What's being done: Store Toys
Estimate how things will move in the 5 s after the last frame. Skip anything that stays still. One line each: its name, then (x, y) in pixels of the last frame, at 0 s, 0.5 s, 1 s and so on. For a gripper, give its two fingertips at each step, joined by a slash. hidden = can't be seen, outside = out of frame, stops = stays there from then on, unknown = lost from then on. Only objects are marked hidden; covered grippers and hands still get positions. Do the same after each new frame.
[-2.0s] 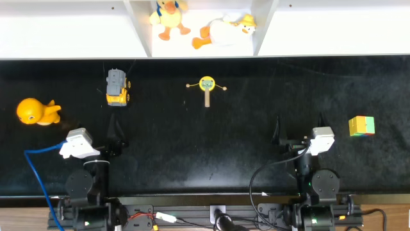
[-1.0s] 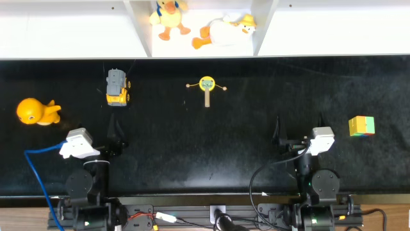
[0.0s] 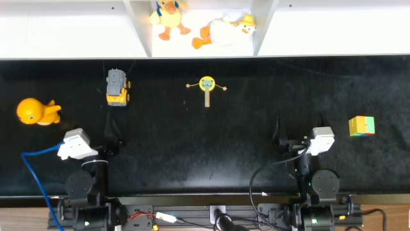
robot's left gripper: (79, 124)/(109, 115) (76, 126)/(107, 116) (41, 131)/(76, 112) (15, 90)/(58, 74) outside/(37, 73) outside/(14, 90) (2, 108)/(36, 93) (12, 112)/(44, 98) (21, 117)/(51, 103) (25, 113)/(47, 103) (29, 111)/(43, 105)

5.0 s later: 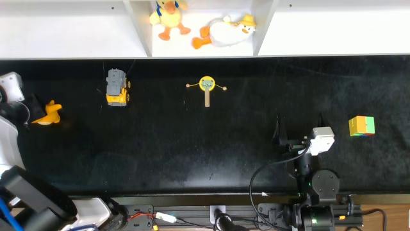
orange dinosaur toy: (39, 112) (38, 105) (38, 69) (39, 52) (36, 47) (37, 44) (38, 38) (35, 38) stops
robot's left gripper: (29, 111)/(43, 105) (28, 104)/(39, 98) (27, 62)/(41, 60) (30, 52)/(43, 49) (24, 47)/(36, 43) (27, 44)/(38, 40) (31, 40)/(41, 36) (24, 40)/(35, 35) (26, 39)/(37, 34) (24, 37)/(38, 31) (16, 37)/(44, 24)

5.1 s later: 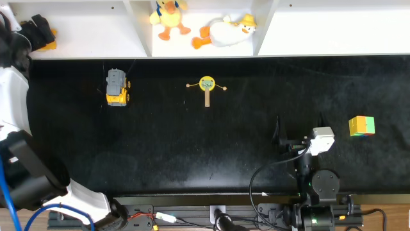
robot's left gripper: (15, 35)/(44, 22) (11, 29)/(41, 16) (11, 26)/(42, 13) (15, 28)/(45, 15) (14, 39)/(46, 26) (17, 66)/(52, 54) (22, 84)/(60, 72) (81, 89)/(115, 85) (98, 90)/(129, 88) (102, 87)/(131, 85) (108, 88)/(126, 86)

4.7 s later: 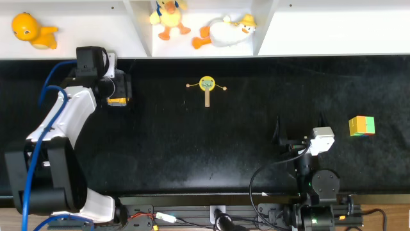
yellow and grey toy truck: (117, 88) (117, 88) (115, 90) (106, 76) (98, 62) (97, 53) (96, 44) (95, 39) (97, 36) stops
robot's left gripper: (105, 88)/(130, 86) (108, 87)/(125, 86) (107, 90)/(125, 88) (96, 78)/(116, 76) (89, 56)/(109, 54) (84, 45)/(105, 43) (86, 38)/(106, 37) (86, 34)/(105, 33) (88, 31)/(107, 30) (85, 31)/(111, 30) (83, 34)/(115, 32)

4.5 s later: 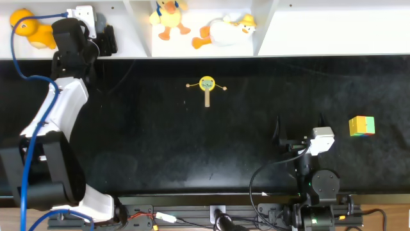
robot's left gripper: (85, 31)/(111, 30) (83, 34)/(115, 32) (83, 41)/(116, 40) (81, 58)/(117, 56) (68, 77)/(108, 74) (60, 89)/(101, 83) (54, 93)/(96, 86) (48, 120)/(85, 106) (64, 128)/(98, 116) (66, 130)/(99, 119) (75, 125)/(108, 117)

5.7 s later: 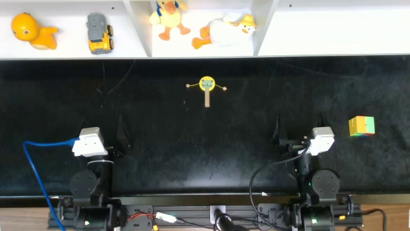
robot's right gripper: (279, 115)/(314, 113) (279, 115)/(314, 113) (279, 115)/(314, 113) (279, 115)/(314, 113) (279, 115)/(314, 113) (279, 115)/(314, 113) (282, 113)/(300, 116) (268, 119)/(283, 120) (260, 89)/(286, 91) (221, 88)/(251, 82) (200, 106)/(228, 96)

